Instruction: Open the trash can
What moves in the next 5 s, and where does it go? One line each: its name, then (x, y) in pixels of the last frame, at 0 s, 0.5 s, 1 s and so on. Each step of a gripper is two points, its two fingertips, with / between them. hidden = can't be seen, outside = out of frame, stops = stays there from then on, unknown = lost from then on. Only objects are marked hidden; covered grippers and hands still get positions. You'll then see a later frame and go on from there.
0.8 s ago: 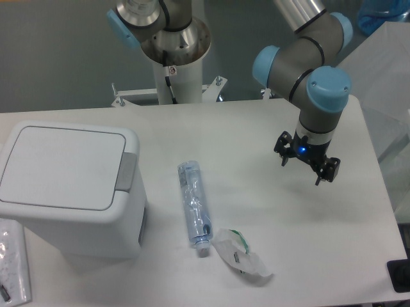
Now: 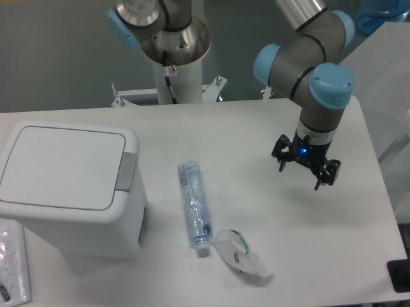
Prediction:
white trash can lid: (62, 168) (62, 168) (62, 168) (62, 168) (62, 168) (62, 168) (36, 151) (13, 138) stops
gripper: (315, 187)/(283, 169) (313, 200)/(275, 185) (291, 224)/(245, 214) (223, 211)/(173, 197) (178, 192)/(133, 174) (176, 195)/(131, 177) (176, 196)/(131, 178) (176, 197)/(132, 179) (187, 200)/(139, 182) (271, 208)/(225, 199) (310, 211)/(271, 198)

